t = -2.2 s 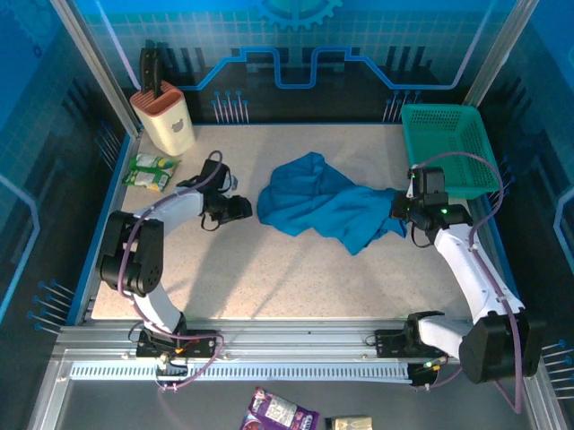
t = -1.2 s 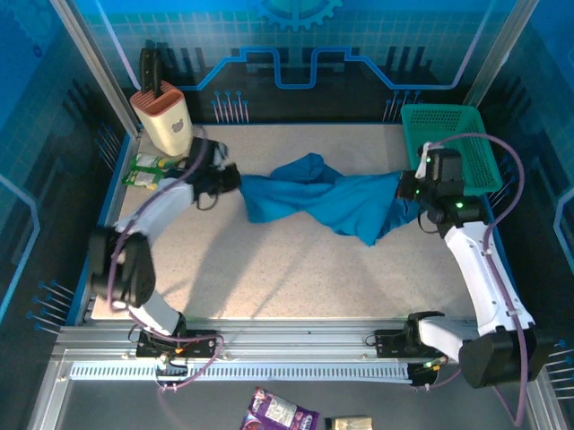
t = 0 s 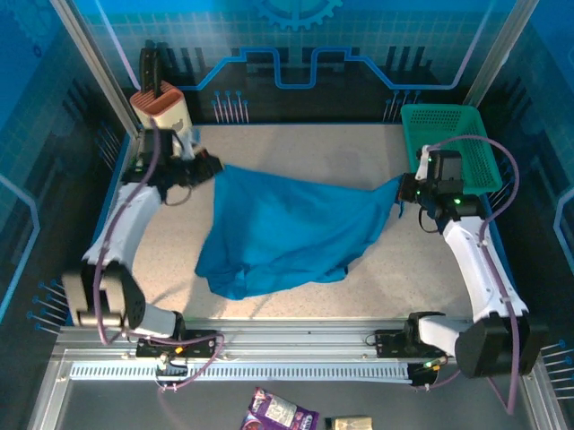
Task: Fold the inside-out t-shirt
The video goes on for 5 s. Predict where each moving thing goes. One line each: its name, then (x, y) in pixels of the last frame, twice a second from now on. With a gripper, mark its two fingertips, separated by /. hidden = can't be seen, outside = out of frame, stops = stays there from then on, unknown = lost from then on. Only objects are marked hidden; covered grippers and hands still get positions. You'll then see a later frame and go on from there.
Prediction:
blue t-shirt: (289, 228) (291, 236) (294, 239) (294, 239) (295, 238) (303, 217) (329, 146) (317, 167) (306, 188) (296, 204) (296, 205)
robot's left gripper: (222, 166)/(223, 165) (242, 182)/(242, 182) (242, 180)/(251, 177) (246, 205)/(255, 200) (253, 206)/(259, 202) (257, 172)/(257, 172) (169, 101)/(170, 101) (187, 196)/(187, 196) stops
robot's right gripper: (405, 182)/(406, 182) (405, 196)/(406, 196) (408, 195)/(408, 195) (407, 195)/(408, 195) (407, 195)/(408, 195) (418, 170)/(418, 170) (455, 131)/(456, 131) (334, 225)/(334, 224) (293, 284)/(304, 279) (294, 314)/(305, 301) (293, 313)/(302, 300)

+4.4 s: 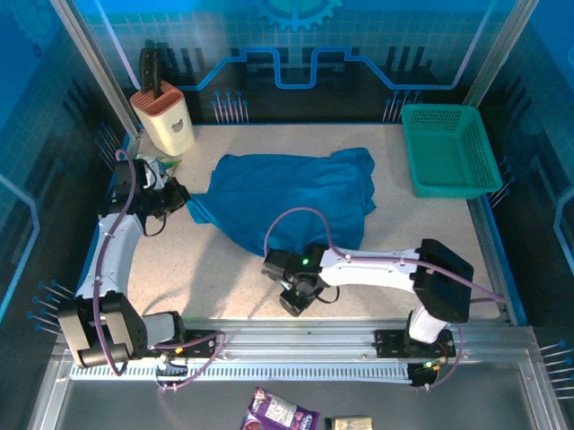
blue t-shirt: (296, 204) (296, 205) (296, 205) (289, 199) (289, 168) (277, 148) (293, 146) (309, 156) (309, 190) (307, 213) (308, 201)
robot's left gripper: (187, 195)/(188, 195) (187, 195)/(187, 195) (187, 195)/(187, 195) (181, 188)/(182, 188) (141, 135)/(142, 135) (126, 93)/(126, 92) (121, 89)/(121, 89) (100, 96)/(101, 96) (139, 91)/(139, 91) (202, 137)/(203, 135) (197, 152)/(210, 146)
robot's right gripper: (295, 307)/(306, 295) (294, 315)/(303, 301) (296, 310)/(301, 302) (310, 266)/(310, 266) (390, 115)/(391, 115) (469, 43)/(470, 43) (457, 53)/(458, 53) (542, 65)/(544, 65) (471, 40)/(472, 40) (382, 96)/(384, 96) (348, 138)/(363, 136)

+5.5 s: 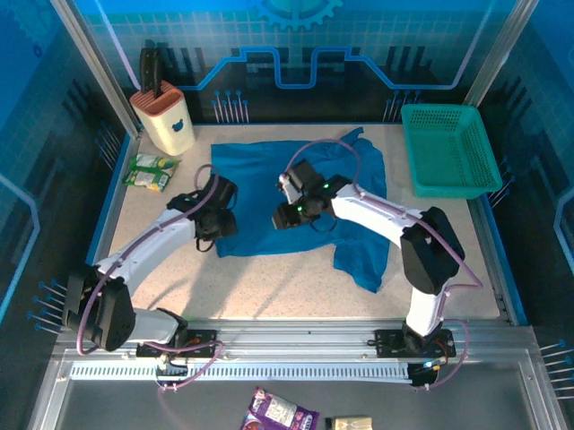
blue t-shirt: (308, 201) (308, 201) (308, 201) (308, 201) (310, 195) (309, 198) (307, 202) (304, 207) (301, 209) (298, 212) (298, 212)
robot's left gripper: (215, 231)/(228, 228) (222, 251)/(231, 250) (220, 252)/(228, 251) (222, 249)/(222, 249) (220, 222)/(220, 222) (234, 209)/(234, 209) (233, 207)/(233, 207) (209, 255)/(217, 253) (231, 250)/(237, 248) (214, 266)/(220, 262) (203, 261)/(208, 257)
robot's right gripper: (279, 223)/(290, 220) (285, 246)/(297, 245) (292, 251)/(304, 250) (294, 249)/(306, 249) (307, 239)/(318, 240) (310, 237)/(321, 238) (313, 238)/(323, 239) (318, 236)/(330, 237) (331, 246)/(347, 247) (352, 249)/(370, 253) (373, 263)/(389, 269)

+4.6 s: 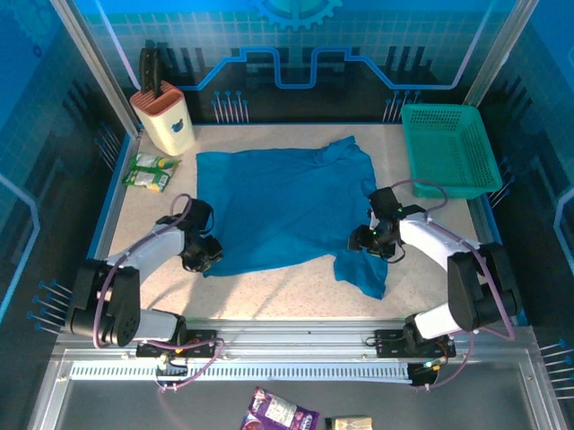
blue t-shirt: (298, 212) (298, 212) (298, 212) (297, 212) (295, 211) (294, 211) (315, 185) (324, 178) (316, 195) (311, 209) (309, 214)
robot's left gripper: (210, 264)/(217, 260) (203, 259)/(208, 255) (203, 258)/(208, 254) (200, 266)/(206, 261) (200, 278)/(208, 272) (206, 267)/(206, 267) (170, 160)/(170, 160) (131, 103)/(131, 102) (195, 116)/(195, 116) (206, 128)/(219, 123) (242, 173)/(252, 170)
robot's right gripper: (354, 248)/(372, 252) (377, 270)/(393, 275) (378, 282)/(391, 289) (375, 290)/(384, 296) (378, 293)/(382, 296) (377, 268)/(378, 268) (447, 146)/(447, 147) (534, 35)/(535, 35) (401, 63)/(402, 63) (362, 109)/(378, 114) (337, 157)/(353, 163)

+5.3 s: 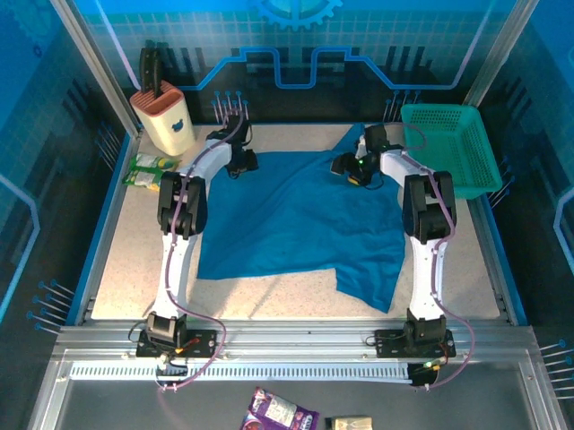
robot's left gripper: (241, 171)/(251, 168) (219, 171)/(228, 166) (241, 167)/(252, 163) (240, 226)/(251, 222) (231, 231)/(243, 226) (219, 253)/(231, 247) (219, 247)/(231, 242) (205, 249)/(215, 242) (204, 235)/(213, 227) (233, 165)/(238, 161) (231, 163)/(234, 162)
robot's right gripper: (333, 171)/(348, 179) (345, 169)/(358, 179) (347, 136)/(357, 146) (346, 148)/(352, 155) (338, 132)/(339, 132) (323, 124)/(331, 135) (353, 128)/(361, 139) (353, 142)/(363, 153) (354, 144)/(366, 155) (349, 200)/(365, 207) (352, 257)/(369, 264)

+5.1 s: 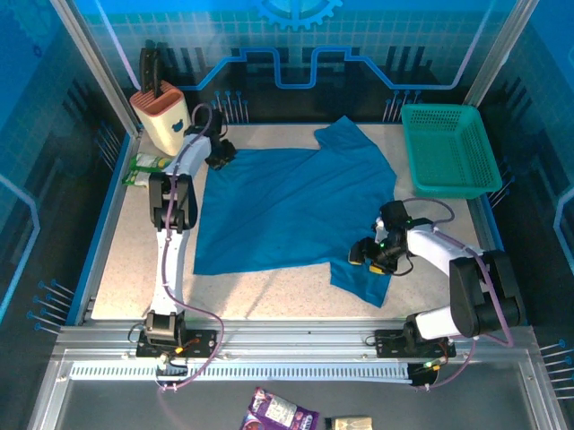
robot's left gripper: (226, 163)/(229, 161) (221, 157)/(224, 155) (227, 162)/(231, 159) (229, 186)/(235, 183) (222, 209)/(228, 205) (221, 210)/(227, 206) (221, 209)/(226, 205) (218, 213)/(224, 209) (197, 266)/(204, 261) (186, 276)/(193, 269) (190, 270)/(195, 264)
robot's right gripper: (353, 261)/(370, 268) (352, 263)/(369, 271) (364, 254)/(380, 260) (371, 299)/(382, 303) (369, 302)/(378, 307) (371, 303)/(379, 309) (372, 299)/(380, 306) (374, 303)/(376, 304) (373, 295)/(373, 296) (371, 291)/(372, 291) (372, 289)/(373, 289)

